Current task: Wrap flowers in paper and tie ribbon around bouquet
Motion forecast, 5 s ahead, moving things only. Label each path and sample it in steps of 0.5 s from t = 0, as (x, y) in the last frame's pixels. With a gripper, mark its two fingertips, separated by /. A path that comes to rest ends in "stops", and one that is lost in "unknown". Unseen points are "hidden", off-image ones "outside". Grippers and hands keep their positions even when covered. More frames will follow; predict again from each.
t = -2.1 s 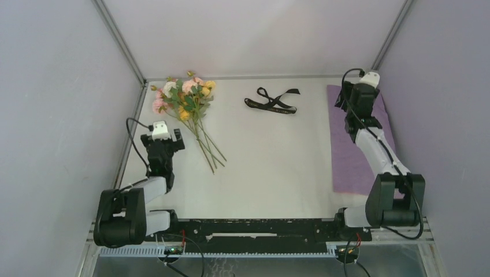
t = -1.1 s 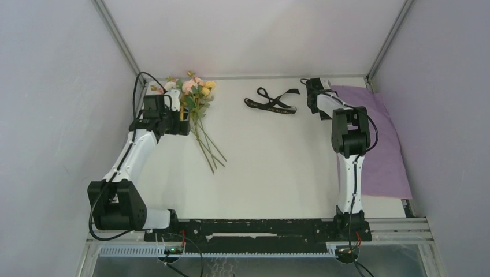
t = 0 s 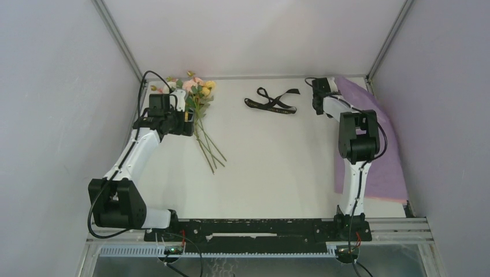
purple and pink wrapping paper: (368, 144) (334, 148) (299, 152) (265, 157) (254, 152) (253, 152) (254, 151) (257, 150) stops
black ribbon: (272, 102) (272, 102) (272, 102) (272, 102) (272, 102) (272, 102) (297, 103) (340, 111) (356, 114) stops
peach flower stem: (197, 110) (193, 110) (189, 111) (185, 111) (179, 112) stops
pink flower stem: (181, 120) (177, 120) (173, 119) (169, 119) (161, 116) stops
white flower stem: (188, 109) (185, 109) (182, 109) (178, 109) (173, 109) stops
yellow flower stem: (199, 116) (195, 117) (191, 117) (188, 117) (181, 118) stops
robot's left gripper: (177, 127)/(193, 130) (178, 126)/(194, 129) (211, 124)/(217, 124) (192, 127)/(197, 125) (176, 118)/(183, 115) (196, 118)/(205, 117) (201, 130)/(208, 130) (212, 121)/(219, 121) (214, 109)/(222, 111) (210, 127)/(217, 128) (212, 131)/(219, 132)
robot's right gripper: (346, 114)/(346, 114) (299, 95)/(299, 95) (258, 115)/(258, 115) (233, 127)/(233, 127) (239, 113)/(251, 109) (266, 98)/(266, 98) (293, 107)/(293, 107) (353, 117)/(353, 117) (290, 109)/(299, 112) (271, 121)/(277, 124) (270, 123)/(270, 123)

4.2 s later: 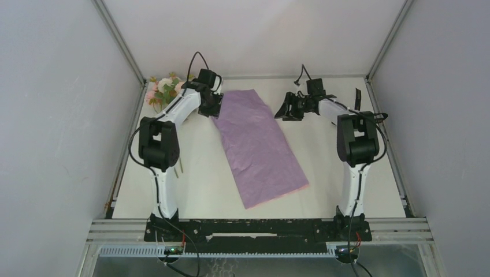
purple and pink wrapping paper: (259, 149) (260, 150) (260, 150) (254, 148) (247, 146) (246, 152) (249, 158) (253, 163) stops
robot's left gripper: (210, 116)/(218, 118) (211, 129)/(219, 130) (213, 131)/(220, 132) (214, 97)/(232, 100) (222, 97)/(239, 100) (228, 106)/(246, 111) (230, 116)/(244, 118) (236, 122)/(236, 122) stops
robot's right gripper: (276, 117)/(283, 119) (271, 122)/(275, 124) (268, 123)/(268, 123) (251, 116)/(251, 116) (244, 124)/(244, 124) (237, 129)/(237, 129) (236, 128)/(236, 128) (235, 129)/(236, 128) (255, 119)/(267, 110) (265, 127)/(276, 127) (255, 128)/(263, 129)

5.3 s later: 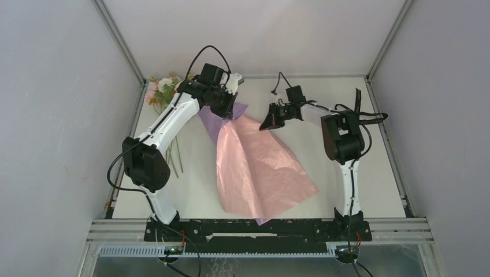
purple and pink wrapping paper: (256, 165) (265, 138) (267, 144) stops
peach flower stem: (178, 112) (178, 112) (178, 112) (178, 112) (178, 112) (178, 112) (178, 112) (179, 112) (183, 114) (195, 85) (230, 76)
robot's left gripper: (232, 117)/(232, 117) (211, 92)/(220, 95) (191, 106)/(205, 111) (209, 138)/(216, 147) (198, 126)/(205, 135) (190, 112)/(202, 120) (159, 131)/(169, 135) (168, 132)/(178, 135) (173, 139)/(173, 139) (179, 112)/(179, 112) (229, 122)/(229, 122)
robot's right gripper: (262, 128)/(262, 128) (315, 117)/(315, 117) (320, 132)/(320, 132) (314, 129)/(314, 130) (325, 128)/(332, 132) (309, 138)/(312, 139) (297, 127)/(301, 128) (298, 130)/(302, 131) (297, 129)/(301, 130) (286, 125)/(290, 126) (233, 100)/(239, 98)

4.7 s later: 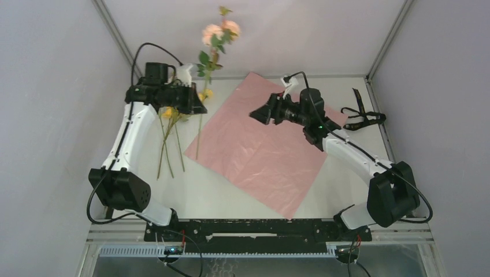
peach flower stem: (211, 67) (248, 85) (260, 100) (270, 109) stops
pink flower stem: (158, 116) (158, 116) (158, 116) (158, 116) (159, 116) (160, 115) (172, 108) (205, 91) (230, 85) (249, 90) (269, 95)
robot's left gripper: (206, 111)/(206, 111) (235, 126)/(235, 126) (178, 122)/(193, 122) (159, 128)/(171, 126) (164, 126)/(167, 125) (162, 128)/(165, 127) (157, 123)/(157, 123) (194, 93)/(194, 93) (219, 102)/(219, 102) (222, 104)/(222, 104) (176, 111)/(189, 105)
robot's right gripper: (250, 114)/(259, 112) (233, 100)/(233, 100) (262, 95)/(262, 95) (268, 116)/(279, 116) (268, 115)/(280, 114) (265, 113)/(277, 111) (263, 114)/(275, 112) (222, 119)/(233, 111) (209, 118)/(213, 115) (214, 114)/(215, 114) (260, 114)/(260, 114)

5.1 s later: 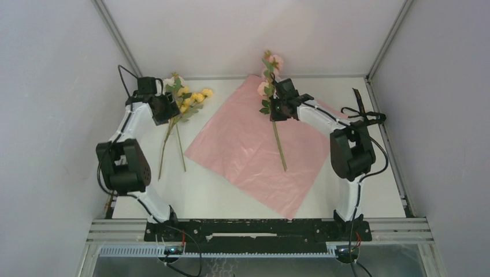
pink flower stem: (274, 96) (281, 108) (284, 113) stops
white flower stem: (175, 109) (175, 109) (171, 104) (174, 76) (215, 62) (245, 69) (261, 83) (277, 97) (284, 104) stops
yellow flower stem: (180, 119) (180, 119) (180, 119) (180, 119) (180, 119) (180, 118) (178, 116) (176, 113) (190, 92) (211, 79) (232, 94)
robot's left gripper: (170, 121)/(182, 115) (176, 137)/(182, 134) (182, 134)/(182, 134) (183, 111)/(183, 111) (220, 107)/(220, 107) (195, 111)/(210, 110) (158, 134)/(171, 140) (167, 136)/(167, 136) (180, 100)/(180, 100) (231, 110)/(231, 110) (208, 114)/(220, 108)
robot's right gripper: (271, 120)/(272, 120) (278, 127)/(284, 126) (276, 121)/(285, 120) (250, 121)/(258, 119) (210, 131)/(216, 128) (247, 128)/(247, 128) (276, 136)/(287, 136) (289, 129)/(300, 129) (265, 128)/(276, 125) (216, 124)/(229, 118) (248, 122)/(248, 122)

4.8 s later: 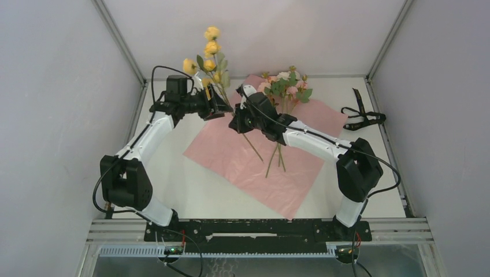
pink flower stem: (288, 114) (288, 114) (288, 114) (282, 113) (275, 112) (271, 112) (272, 112) (278, 115) (277, 115) (272, 114) (268, 113)
white flower stem: (284, 104) (284, 104) (284, 104) (278, 104) (272, 105) (269, 105) (269, 105) (274, 105) (274, 105) (271, 105) (268, 104)
yellow flower stem: (221, 86) (255, 111) (255, 112) (251, 112) (246, 112) (243, 112) (245, 112) (248, 112) stops
robot's left gripper: (224, 114)/(232, 109) (185, 150)/(200, 139) (200, 164)/(214, 151) (194, 155)/(205, 141) (193, 125)/(203, 120) (232, 136)/(233, 137) (238, 143)/(239, 143) (253, 148)/(254, 148) (266, 142)/(267, 143) (251, 133)/(251, 133) (255, 134)/(256, 134)
robot's right gripper: (233, 124)/(233, 124) (267, 126)/(279, 125) (281, 116)/(293, 118) (260, 123)/(270, 121) (276, 119)/(286, 117) (278, 137)/(278, 137) (268, 144)/(268, 144) (268, 149)/(268, 149) (286, 136)/(286, 136) (286, 121)/(286, 121) (270, 116)/(270, 116)

